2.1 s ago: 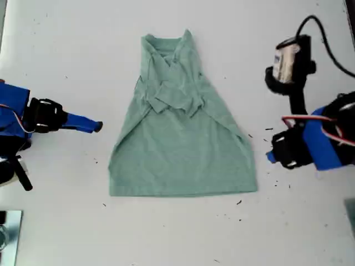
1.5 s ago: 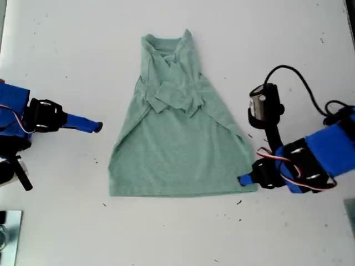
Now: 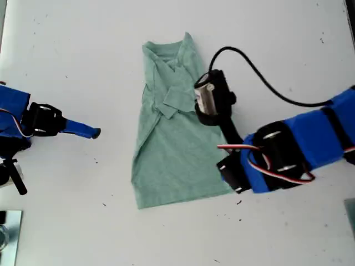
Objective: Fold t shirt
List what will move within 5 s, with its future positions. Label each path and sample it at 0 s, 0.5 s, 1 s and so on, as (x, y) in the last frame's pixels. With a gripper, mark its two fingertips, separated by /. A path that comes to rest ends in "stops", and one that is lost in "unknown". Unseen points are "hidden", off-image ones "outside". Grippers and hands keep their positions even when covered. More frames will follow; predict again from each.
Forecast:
green t-shirt: (180, 135) (180, 135) (180, 135) (180, 135) (180, 135) (180, 135) (177, 136) (173, 138) (170, 140) (179, 132) (180, 132)
robot's left gripper: (94, 136)/(96, 136) (93, 138)/(93, 138) (91, 140)/(91, 140) (90, 142)/(90, 142) (82, 145)/(82, 145) (106, 164)/(127, 163) (127, 188)/(148, 190) (128, 191)/(129, 191) (122, 188)/(123, 188) (181, 186)/(181, 186) (179, 178)/(196, 184)
robot's right gripper: (228, 171)/(227, 172) (195, 182)/(193, 183) (221, 179)/(209, 193) (278, 134)/(276, 135) (280, 130)/(278, 131) (280, 130)/(279, 131) (280, 130)/(278, 131) (278, 130)/(277, 131) stops

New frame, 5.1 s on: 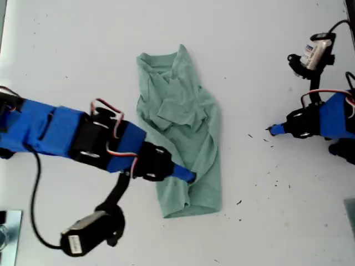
green t-shirt: (180, 132) (180, 132) (180, 132) (180, 132) (180, 132) (180, 133) (180, 144) (175, 135) (168, 102) (165, 90) (163, 86)
robot's left gripper: (172, 175)/(189, 180) (115, 154)/(116, 154) (116, 156)/(118, 156) (149, 191)/(169, 198) (156, 196)/(176, 202) (164, 205)/(168, 206) (160, 230)/(161, 230) (163, 217)/(163, 217) (187, 111)/(187, 111) (151, 69)/(166, 61) (90, 79)/(91, 69)
robot's right gripper: (276, 130)/(275, 130) (276, 130)/(275, 130) (276, 131)/(274, 132) (225, 163)/(203, 175) (223, 184)/(203, 195) (214, 194)/(211, 196) (216, 209)/(215, 210) (204, 177)/(203, 178) (177, 83)/(175, 84) (185, 50)/(161, 58) (252, 34)/(234, 35)

